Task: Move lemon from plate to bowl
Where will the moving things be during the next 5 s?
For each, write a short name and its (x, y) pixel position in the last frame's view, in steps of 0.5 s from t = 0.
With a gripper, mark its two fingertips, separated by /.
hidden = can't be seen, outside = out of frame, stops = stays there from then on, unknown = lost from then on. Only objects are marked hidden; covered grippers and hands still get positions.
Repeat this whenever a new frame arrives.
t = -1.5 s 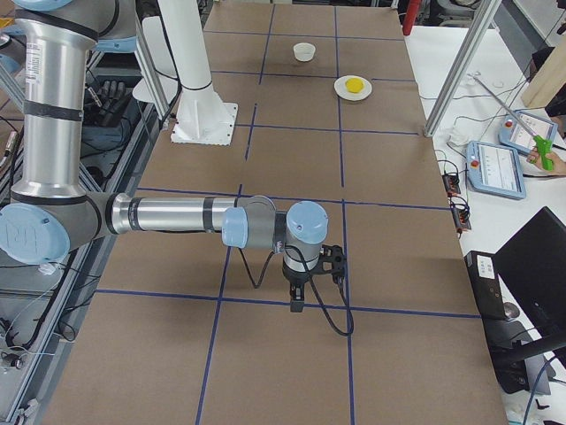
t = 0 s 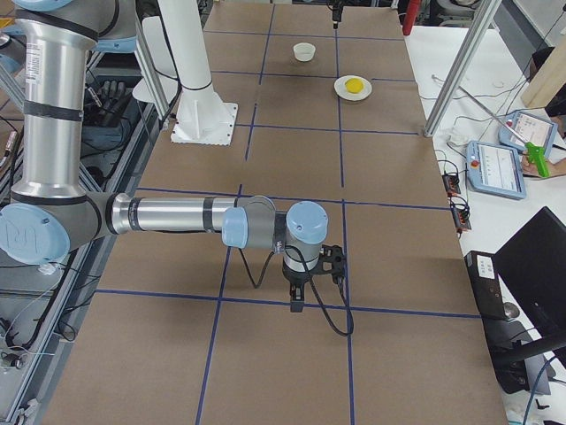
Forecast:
yellow lemon: (355, 85) (355, 85) (355, 85) (355, 85) (355, 85) (355, 85) (355, 85) (355, 85) (352, 73) (342, 59) (328, 48)
right gripper: (335, 28)/(335, 23) (342, 48)/(342, 42) (349, 68)/(348, 61) (353, 78)/(353, 72) (356, 85)/(355, 79) (356, 88)/(355, 82) (356, 91)/(355, 85) (355, 91)/(355, 86) (352, 79)/(352, 74) (342, 65)/(342, 60) (328, 54)/(328, 49)

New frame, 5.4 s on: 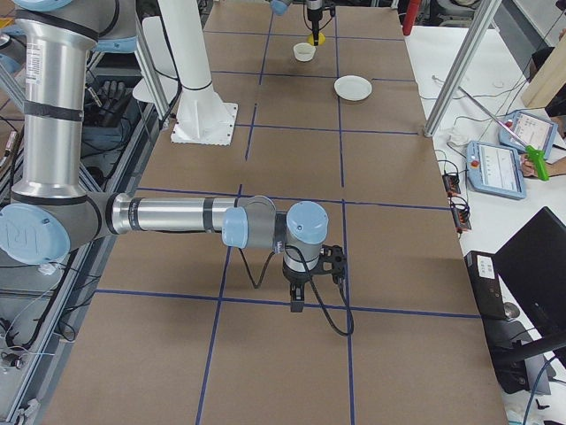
yellow lemon: (316, 39) (312, 41) (309, 43) (306, 45) stops

